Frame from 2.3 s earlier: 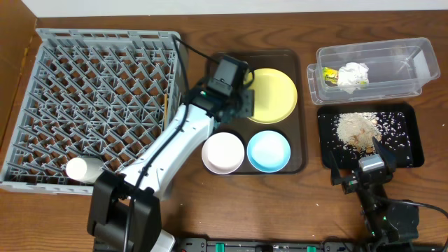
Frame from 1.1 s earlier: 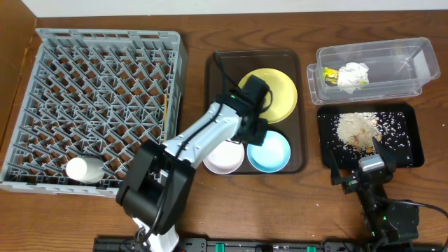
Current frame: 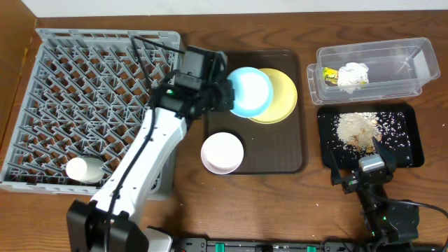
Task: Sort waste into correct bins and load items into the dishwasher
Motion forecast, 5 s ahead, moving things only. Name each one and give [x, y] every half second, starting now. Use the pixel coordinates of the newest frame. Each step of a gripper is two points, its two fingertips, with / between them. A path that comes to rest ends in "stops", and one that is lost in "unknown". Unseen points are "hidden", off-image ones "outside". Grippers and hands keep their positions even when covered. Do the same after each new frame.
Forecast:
light blue bowl: [249, 92] [197, 87] [147, 78] [127, 75] [129, 73] [130, 72] [134, 72] [145, 76] [153, 84] [158, 92] [158, 92]
left gripper: [234, 95]/[225, 94] [190, 91]/[179, 90] [137, 82]/[137, 87] [115, 78]/[120, 85] [117, 74]/[121, 81] [119, 73]/[122, 80] [122, 74]/[126, 81] [129, 76]/[133, 86] [169, 99]/[159, 104] [210, 128]/[185, 126] [221, 145]/[201, 143]

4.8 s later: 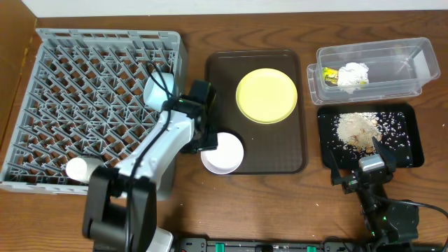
pale pink bowl: [223, 153] [242, 152] [223, 137] [137, 107] [116, 115] [124, 118] [133, 122] [138, 127] [138, 127] hidden hidden
left gripper: [214, 144]/[189, 142] [231, 146]/[220, 144] [218, 135]/[207, 134] [125, 109]/[130, 117] [103, 116]/[107, 123] [112, 120]/[116, 127] [121, 125]/[126, 133] [145, 135]/[147, 142] [189, 133]/[169, 135] [146, 114]/[151, 119] [135, 121]/[144, 125]

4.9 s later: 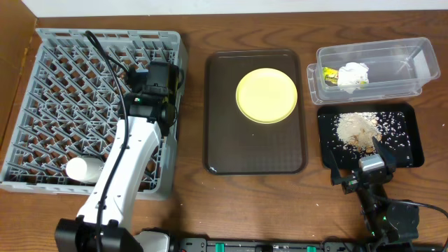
pale pink bowl: hidden hidden hidden hidden [89, 88] [86, 102] [88, 106] [90, 107] [93, 107] [109, 107] [104, 120]
left gripper: [134, 119]/[145, 123] [135, 130]/[143, 132] [126, 125]/[134, 127] [116, 113]/[123, 117] [106, 102]/[111, 106] [99, 111]/[105, 116] [90, 111]/[86, 118] [90, 112]/[83, 120] [87, 115]/[82, 122] [110, 112]/[105, 119] [92, 122]/[96, 129]

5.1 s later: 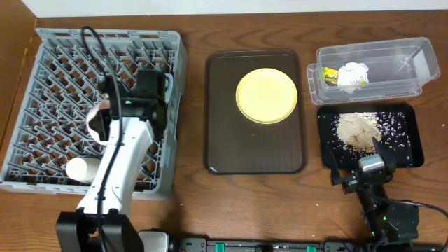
pale pink bowl: [103, 122] [116, 127] [122, 123] [125, 124] [128, 125] [144, 136] [150, 143] [150, 143] [150, 143] [150, 143] hidden
yellow plate: [267, 96] [267, 96] [267, 96] [267, 96] [267, 96] [267, 96] [267, 96] [267, 96] [267, 96] [272, 98] [247, 85]
left gripper: [90, 123]/[94, 130] [102, 126]/[106, 133] [107, 124]/[112, 131] [110, 126]/[114, 133] [113, 129]/[117, 136] [122, 142]/[127, 151] [131, 141]/[142, 154] [220, 105]/[202, 104] [248, 104]/[237, 105] [246, 101]/[240, 105] [219, 90]/[213, 94]

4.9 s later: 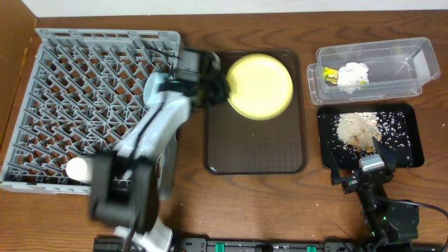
yellow plate: [259, 87] [167, 75] [110, 88] [110, 96] [111, 103] [111, 104] [113, 95] [92, 90] [92, 88] [104, 90] [113, 90]
left gripper: [230, 90]/[224, 93] [148, 94]/[142, 99] [104, 106]/[97, 110] [99, 111]/[92, 116] [94, 116]/[88, 123] [105, 119]/[98, 128] [103, 118]/[98, 125] [83, 113]/[78, 119] [88, 106]/[82, 111] [106, 109]/[100, 113] [116, 108]/[110, 111]

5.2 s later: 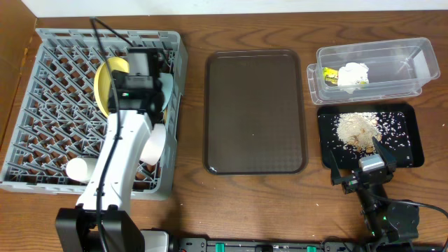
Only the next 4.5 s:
left gripper: [120, 108]/[113, 111] [168, 112]/[132, 112] [185, 122]/[141, 122] [184, 129]/[142, 129] [184, 136]/[142, 136] [184, 141]/[144, 141] [186, 142]/[148, 142] stops

